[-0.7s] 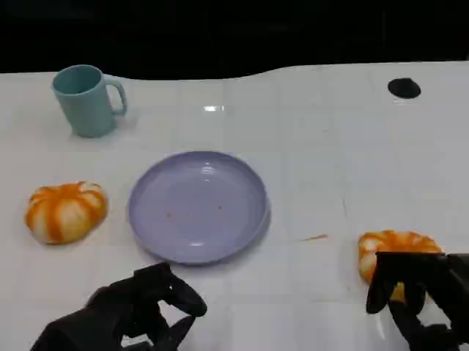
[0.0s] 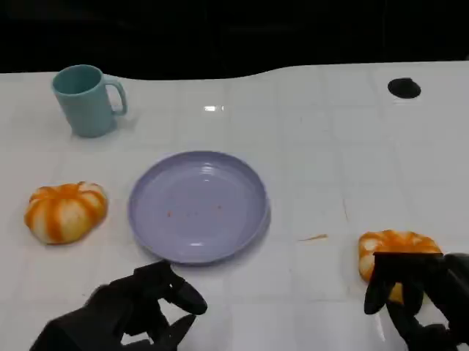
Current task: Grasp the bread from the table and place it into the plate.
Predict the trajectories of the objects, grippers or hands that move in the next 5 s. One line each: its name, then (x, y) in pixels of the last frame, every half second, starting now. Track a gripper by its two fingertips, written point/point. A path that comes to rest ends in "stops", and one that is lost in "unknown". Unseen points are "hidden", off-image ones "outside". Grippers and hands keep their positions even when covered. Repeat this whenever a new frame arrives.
orange striped bread roll: (400, 265) (400, 265) (400, 265) (400, 265) (398, 264) (396, 258) (395, 246) (385, 232) (345, 209) (299, 199) (244, 192)
left gripper: (194, 315)/(204, 311) (195, 315)/(205, 311) (196, 316)/(207, 311) (197, 316)/(208, 311) (198, 317)/(208, 312) (200, 317)/(210, 312) (202, 316)/(212, 311) (204, 315)/(214, 311) (204, 316)/(214, 311) (204, 319)/(214, 315) (206, 325)/(216, 321)
right gripper: (388, 301)/(369, 312) (396, 305)/(368, 283) (404, 309)/(366, 253) (409, 310)/(365, 231) (404, 301)/(367, 238) (399, 291)/(369, 239) (394, 280)/(370, 232) (382, 267)/(362, 222) (342, 244)/(323, 201) (297, 233)/(278, 193) (243, 226)/(223, 187)

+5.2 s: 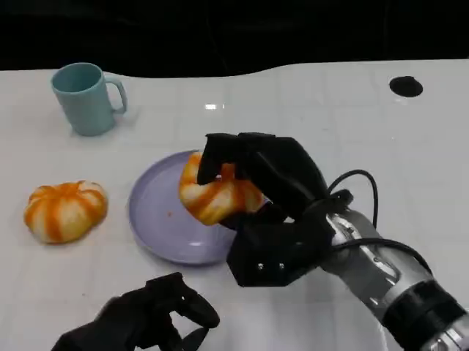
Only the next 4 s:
orange striped bread roll: (221, 188) (210, 194) (189, 213) (185, 216) stops
left gripper: (207, 328)/(218, 323) (208, 328)/(218, 323) (209, 328)/(219, 323) (211, 326)/(222, 321) (211, 326)/(222, 322) (210, 322)/(220, 317) (204, 318)/(214, 314) (198, 316)/(208, 312) (196, 316)/(207, 312)
right gripper: (221, 222)/(199, 183) (216, 218)/(186, 174) (219, 221)/(185, 160) (245, 241)/(212, 172) (292, 260)/(264, 207) (350, 264)/(326, 254) (384, 280)/(362, 289) (394, 294)/(374, 304) (394, 293)/(374, 303)

